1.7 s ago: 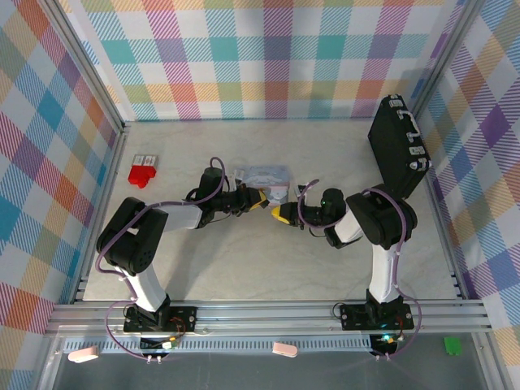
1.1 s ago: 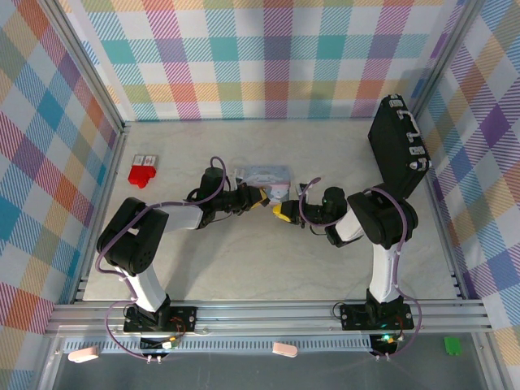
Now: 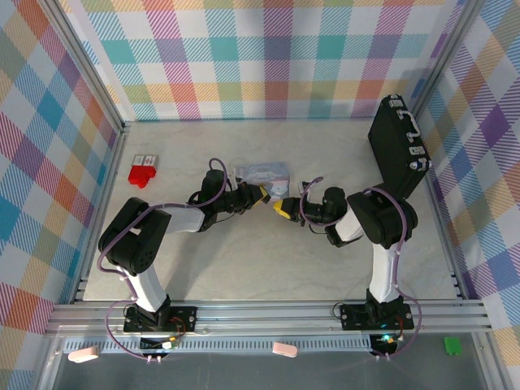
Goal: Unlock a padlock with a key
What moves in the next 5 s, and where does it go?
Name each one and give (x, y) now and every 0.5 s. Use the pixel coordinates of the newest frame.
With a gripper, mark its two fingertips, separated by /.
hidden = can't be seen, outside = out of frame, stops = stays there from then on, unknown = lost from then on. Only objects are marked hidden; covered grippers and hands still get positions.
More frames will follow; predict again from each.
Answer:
small black padlock: (266, 197) (266, 199) (266, 201) (266, 203) (266, 206) stops
small silver key: (272, 204) (272, 206) (271, 208) (271, 210) (271, 213) (271, 216) (271, 217) (271, 218) (272, 216) (273, 214) (275, 212)
robot's left gripper: (267, 193)/(268, 193) (268, 195)/(269, 194) (268, 197)/(270, 196) (268, 200)/(270, 198) (268, 204)/(271, 202) (269, 205)/(272, 203) stops
robot's right gripper: (277, 203)/(277, 203) (275, 205)/(275, 206) (275, 207)/(275, 207) (273, 210)/(274, 210) (272, 215)/(272, 215) (273, 217)/(273, 217) (273, 219)/(273, 219) (275, 217)/(275, 217) (276, 216)/(276, 216) (279, 211)/(279, 212) (282, 208)/(282, 208)

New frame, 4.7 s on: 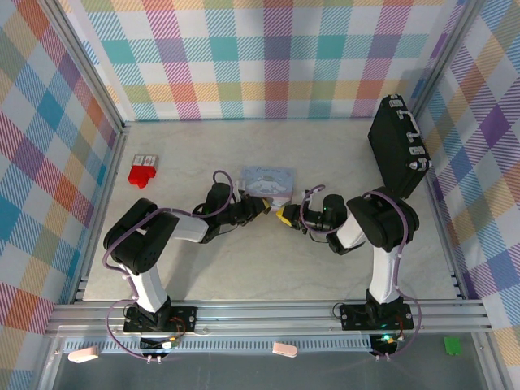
light blue cartoon tin box: (268, 188) (268, 188) (267, 185) (266, 183) (266, 180) (265, 178) (264, 183) (263, 189) (260, 194) (258, 198) (257, 200)
small black padlock: (266, 209) (268, 210) (269, 206) (269, 203) (270, 198) (271, 194) (266, 199) (258, 208) (256, 212) (254, 215) (253, 217)
small silver key: (274, 213) (275, 211) (276, 208) (277, 204) (277, 200) (276, 196) (268, 203) (258, 214) (256, 218) (255, 221) (254, 223)
robot's left gripper: (269, 205)/(270, 204) (270, 206)/(271, 205) (270, 203)/(271, 202) (270, 199)/(271, 198) (272, 194)/(273, 193) (273, 189)/(274, 188) (272, 194)/(273, 193) (259, 202)/(260, 201) (256, 209)/(258, 208) (254, 210)/(256, 209) (253, 213)/(255, 212)
robot's right gripper: (279, 210)/(280, 211) (282, 207)/(282, 207) (283, 204)/(283, 205) (284, 202)/(284, 202) (283, 197)/(283, 197) (280, 191)/(280, 191) (279, 196)/(282, 202) (287, 206)/(297, 204) (279, 230)/(288, 219) (261, 231)/(268, 220) (259, 224)/(264, 217)

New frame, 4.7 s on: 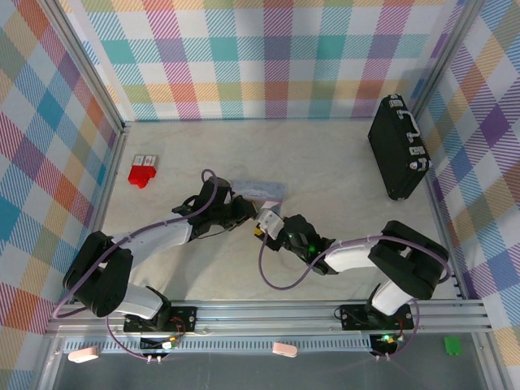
light blue cartoon tin box: (258, 199) (256, 201) (256, 200) (256, 200) (260, 200) (266, 199) (272, 198) (277, 196) (276, 192) stops
small black padlock: (253, 216) (253, 218) (253, 217) (254, 219) (258, 222) (263, 223) (271, 221) (278, 219) (279, 217) stops
small silver key: (254, 222) (253, 223) (254, 223) (257, 225) (260, 230) (265, 232) (271, 232) (276, 232) (278, 230) stops
robot's left gripper: (254, 210)/(256, 209) (253, 213)/(255, 212) (254, 213)/(256, 211) (254, 213)/(256, 212) (255, 218)/(259, 216) (242, 217)/(250, 213) (232, 195)/(242, 193) (235, 201)/(245, 199) (234, 199)/(245, 197) (247, 189)/(258, 188) (248, 191)/(258, 189)
robot's right gripper: (258, 226)/(264, 217) (259, 224)/(263, 217) (260, 221)/(262, 218) (259, 222)/(260, 221) (259, 230)/(260, 230) (265, 234)/(265, 234) (271, 240)/(278, 235) (280, 219)/(291, 213) (282, 224)/(293, 220) (281, 222)/(290, 220) (277, 218)/(280, 217)

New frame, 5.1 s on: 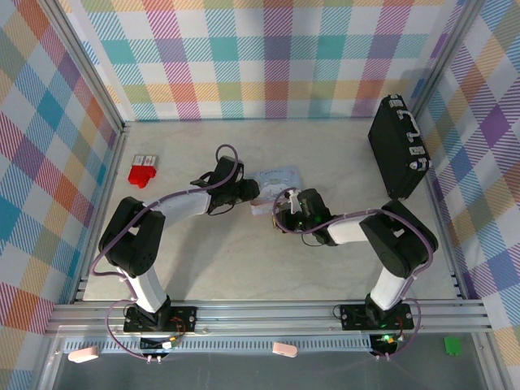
small black padlock: (278, 214) (280, 212) (282, 210) (284, 208) (287, 206) (287, 205) stops
small silver key: (275, 226) (280, 223) (283, 221) (285, 220) (288, 218) (289, 217) (290, 215) (290, 215) (290, 216) (289, 215) (286, 213)
robot's right gripper: (277, 217)/(279, 217) (282, 216)/(284, 216) (287, 211)/(289, 211) (291, 210)/(293, 209) (295, 206)/(297, 205) (289, 208)/(291, 207) (289, 206)/(292, 205) (291, 207)/(295, 205) (294, 208)/(296, 208) (298, 201)/(299, 200) (294, 199)/(296, 198)

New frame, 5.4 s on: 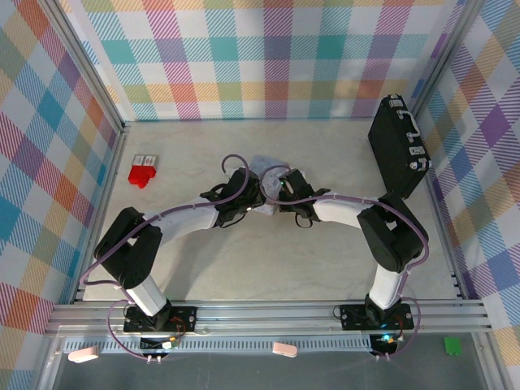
light blue cartoon tin box: (267, 184) (268, 184) (269, 184) (267, 184) (263, 182) (259, 181) stops
small black padlock: (284, 201) (288, 199) (291, 196) (294, 197) (299, 202) (304, 207) (305, 214) (301, 225) (296, 236) (293, 242) (293, 242)
small silver key: (284, 211) (286, 209) (289, 207) (293, 208) (298, 213) (304, 219) (305, 226) (301, 236) (297, 246) (295, 253) (295, 253)
robot's left gripper: (253, 194)/(263, 192) (254, 194)/(264, 192) (255, 194)/(265, 192) (256, 194)/(266, 192) (257, 194)/(268, 192) (245, 178)/(255, 177) (217, 190)/(230, 189) (187, 205)/(209, 204) (175, 208)/(203, 204) (150, 201)/(181, 192) (156, 196)/(185, 192)
robot's right gripper: (289, 198)/(291, 198) (290, 194)/(291, 195) (291, 192)/(293, 192) (295, 191)/(297, 192) (293, 187)/(295, 187) (309, 191)/(310, 191) (302, 222)/(304, 222) (291, 241)/(293, 242) (294, 241)/(303, 242) (312, 213)/(332, 208) (343, 194)/(374, 192)

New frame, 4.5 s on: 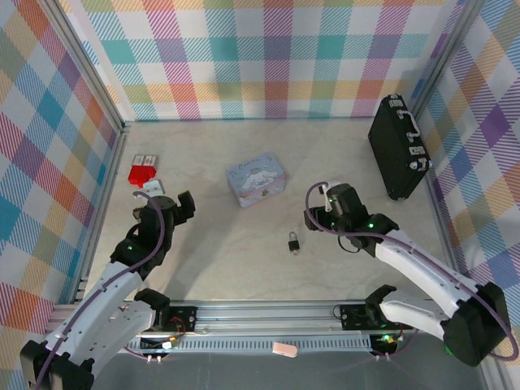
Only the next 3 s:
robot's left gripper: (150, 201)/(181, 192) (156, 196)/(185, 192) (161, 193)/(189, 190) stops
robot's right gripper: (312, 214)/(331, 209) (342, 193)/(374, 192) (348, 195)/(377, 195) (347, 188)/(374, 188) stops

